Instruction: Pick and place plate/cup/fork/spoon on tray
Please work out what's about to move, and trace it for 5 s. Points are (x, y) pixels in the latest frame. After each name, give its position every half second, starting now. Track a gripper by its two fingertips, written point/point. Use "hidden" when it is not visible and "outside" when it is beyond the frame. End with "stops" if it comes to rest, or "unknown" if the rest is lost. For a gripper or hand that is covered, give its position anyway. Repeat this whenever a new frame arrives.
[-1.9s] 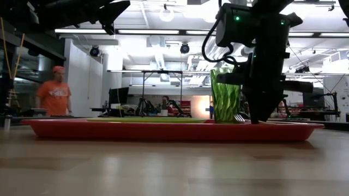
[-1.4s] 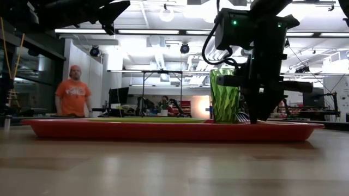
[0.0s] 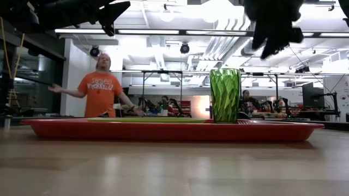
plant in white pot: (346, 12) (346, 12) (346, 12) (346, 12) (346, 12) (346, 12) (346, 12) (346, 12) (345, 23) (342, 59) (339, 68)
robot's left gripper: (130, 3)/outside (130, 1)/outside (130, 1)/outside (131, 2)/outside (130, 1)/outside (130, 0)/outside (130, 0)/outside outside outside stops
robot's right gripper: (254, 51)/(262, 60) (241, 15)/(245, 27) (241, 15)/(244, 26) outside outside outside outside outside outside outside outside

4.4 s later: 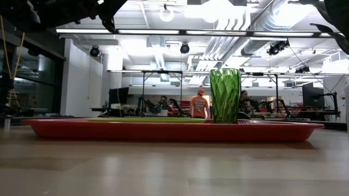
plant in white pot: (342, 57) (339, 68) (338, 69) (338, 69) (338, 68) (339, 67) (338, 67) (329, 78) (326, 81) stops

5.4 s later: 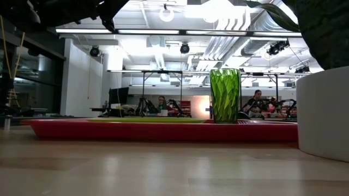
metal spoon: hidden hidden hidden hidden hidden hidden (235, 84) (231, 101) (232, 107) (235, 117) (236, 122)
robot's right gripper: outside outside outside outside (344, 51)/(344, 51) (254, 31)/(254, 31) (224, 63)/(224, 63) (219, 82)/(219, 82) (223, 91)/(223, 91) (225, 107)/(225, 107) (225, 111)/(225, 111)

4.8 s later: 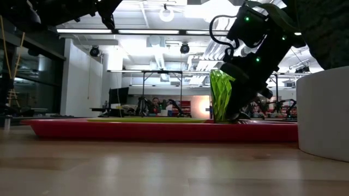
robot's left gripper: outside outside outside outside outside outside outside (116, 25)/(116, 25) (99, 24)/(99, 24) (88, 30)/(88, 30) (90, 45)/(89, 45)
robot's right gripper: (227, 112)/(227, 112) (223, 109)/(224, 109) (224, 109)/(224, 109) (223, 109)/(225, 110) (225, 111)/(228, 113) (255, 94)/(256, 97) (258, 47)/(258, 48) (256, 34)/(256, 34) (255, 33)/(255, 33) (255, 32)/(255, 32) (269, 22)/(269, 22)

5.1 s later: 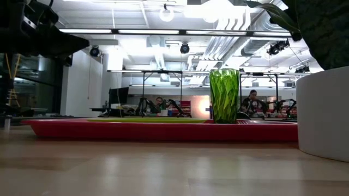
robot's right gripper: (270, 21)/(270, 21) (278, 23)/(278, 23) (274, 50)/(274, 50) (274, 54)/(274, 54) (275, 45)/(275, 45) stops

